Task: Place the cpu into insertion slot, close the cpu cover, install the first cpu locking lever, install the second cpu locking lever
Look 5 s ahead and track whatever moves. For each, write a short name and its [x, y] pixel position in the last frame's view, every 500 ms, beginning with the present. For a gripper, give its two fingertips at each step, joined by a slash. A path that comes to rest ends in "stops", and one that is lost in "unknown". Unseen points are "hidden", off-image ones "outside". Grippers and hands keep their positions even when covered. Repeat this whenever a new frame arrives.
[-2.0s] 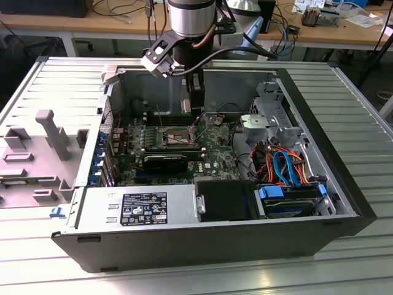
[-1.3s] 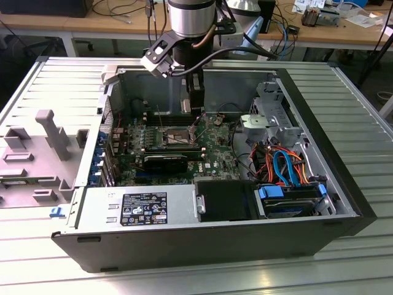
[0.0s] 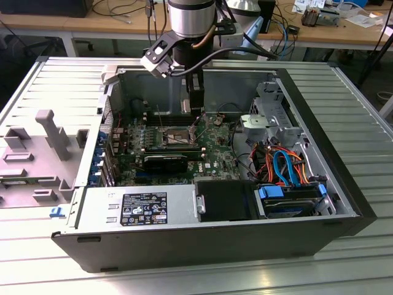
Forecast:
silver CPU chip: [190, 106] [190, 106] [190, 108] [190, 111] [190, 111] [190, 111] [190, 112] [190, 114] stops
gripper: [196, 115]/[194, 102] [196, 115]/[194, 102] [196, 115]/[194, 102] [195, 118]/[194, 105] [195, 119]/[194, 106] [195, 119]/[194, 106] [195, 120]/[194, 107] [195, 120]/[194, 107] [195, 122]/[193, 109] stops

